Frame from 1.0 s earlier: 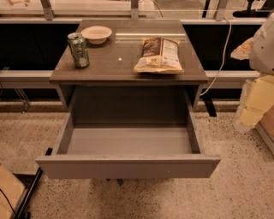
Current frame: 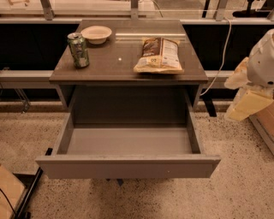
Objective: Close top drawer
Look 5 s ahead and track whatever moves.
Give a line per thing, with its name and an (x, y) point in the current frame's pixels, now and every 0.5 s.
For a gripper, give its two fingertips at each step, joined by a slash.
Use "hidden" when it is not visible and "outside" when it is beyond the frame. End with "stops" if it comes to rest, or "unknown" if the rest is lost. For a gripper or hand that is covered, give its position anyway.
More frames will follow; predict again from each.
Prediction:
grey top drawer: (129, 133) (129, 133) (129, 133) (129, 133) (129, 133) (129, 132) (129, 130) (129, 127) (129, 121) (129, 121) (129, 116)
robot gripper with yellow fingers: (226, 85)/(229, 117) (219, 102)/(221, 121) (211, 119)/(213, 125) (201, 144)/(203, 150) (190, 169)/(192, 174) (182, 172)/(185, 176) (181, 169)/(183, 173) (179, 169)/(182, 173) (177, 166)/(180, 169) (176, 158)/(178, 163) (170, 140)/(172, 145)

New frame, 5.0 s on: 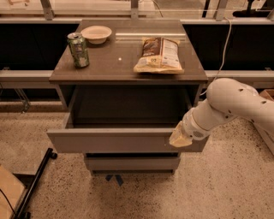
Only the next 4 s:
grey top drawer: (129, 116) (129, 116) (129, 113) (129, 111) (129, 106) (129, 101) (130, 100) stops
robot gripper with yellow fingers: (170, 140)/(172, 145) (170, 139)/(172, 143) (168, 136)/(170, 139) (167, 132)/(169, 136) (167, 129)/(169, 133) (162, 122)/(165, 126) (160, 116)/(162, 120) (158, 112)/(160, 116) (158, 110)/(157, 122)

